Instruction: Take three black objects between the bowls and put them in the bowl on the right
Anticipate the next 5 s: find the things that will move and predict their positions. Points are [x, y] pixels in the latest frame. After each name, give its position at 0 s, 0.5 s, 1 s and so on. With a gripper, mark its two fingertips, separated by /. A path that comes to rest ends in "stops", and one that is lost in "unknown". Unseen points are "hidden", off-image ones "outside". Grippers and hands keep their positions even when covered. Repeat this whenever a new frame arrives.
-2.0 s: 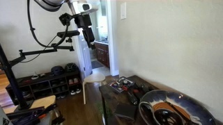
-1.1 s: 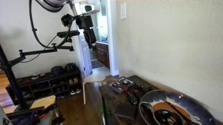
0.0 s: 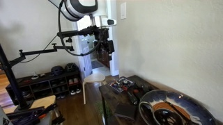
gripper: [110, 60]/[102, 58] [111, 64]/[102, 62] [118, 74]/[106, 71] [123, 76]/[111, 74] [123, 78]/[111, 75] [130, 86]/[116, 84] [135, 92]/[121, 90] [137, 94]/[123, 93] [135, 96]/[126, 95] [136, 96]/[124, 95] [136, 97]/[122, 95]

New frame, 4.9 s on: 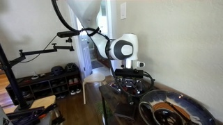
black flashlight: [131, 98] [128, 97] [128, 96] [134, 89] [145, 88] [156, 91] [159, 96] [162, 100] [164, 103] stops
gripper: [136, 96]/[122, 95] [132, 100]/[124, 99] [133, 99]/[126, 98] [140, 91]/[133, 90] [152, 90]/[144, 90] [163, 92]/[154, 91] [168, 100]/[159, 98] [171, 102]/[158, 100] [174, 93]/[154, 91] [161, 83]/[143, 82] [148, 82]/[133, 81]

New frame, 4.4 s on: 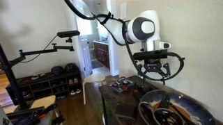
black device with red end: [139, 94] [139, 94] [139, 94] [139, 94] [139, 94] [139, 94] [139, 94] [139, 94] [139, 94] [140, 93] [142, 89]
gripper: [164, 84]/[146, 83] [150, 81]/[135, 81] [141, 83]/[127, 83] [141, 84]/[126, 84] [139, 86]/[125, 86] [139, 90]/[125, 90] [141, 93]/[127, 93] [144, 95]/[130, 95] [142, 96]/[135, 96] [141, 95]/[135, 96] [140, 90]/[133, 91]

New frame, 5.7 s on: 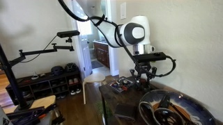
black device with red end: [144, 85] [152, 89] [159, 96] [159, 99] [157, 101] stops
gripper: [148, 85]/[141, 86] [156, 89]/[148, 90] [164, 96]/[155, 97] [166, 95]/[154, 95] [162, 90]/[146, 90] [153, 81]/[137, 81] [143, 78]/[129, 79] [142, 79]/[129, 81] [144, 86]/[131, 88] [146, 86]/[134, 88] [149, 87]/[136, 90]

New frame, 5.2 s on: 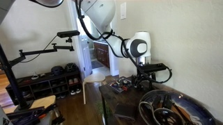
black flashlight with shiny lens: [145, 89] [146, 89] [146, 89] [146, 88] [147, 86] [147, 85] [149, 83] [150, 87] [151, 93] [151, 94] [155, 94]
gripper: [150, 88]/[138, 91] [152, 89]/[140, 92] [151, 93]/[143, 95] [150, 94]/[144, 95] [150, 93]/[144, 94] [152, 90]/[146, 91] [155, 90]/[148, 92] [156, 94]/[148, 95] [157, 103]/[148, 103] [156, 104]/[147, 104] [161, 101]/[152, 101]

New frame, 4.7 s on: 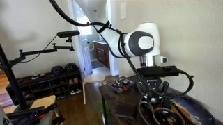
black flashlight: [167, 104] [168, 104] [169, 104] [172, 105] stops
black device with red end: [157, 101] hidden hidden hidden hidden hidden [161, 102] stops
black flashlight with shiny lens: [152, 94] [157, 94] [158, 96] [158, 96] [158, 96] [158, 96] [158, 96] [158, 96] [158, 96] [158, 96] [156, 99]
gripper: [158, 103]/[149, 103] [163, 101]/[155, 101] [164, 103]/[156, 103] [171, 105]/[153, 105] [174, 98]/[154, 98] [172, 87]/[153, 89] [165, 82]/[148, 84] [158, 80]/[143, 82] [154, 81]/[140, 82] [154, 83]/[139, 84] [156, 89]/[140, 89]

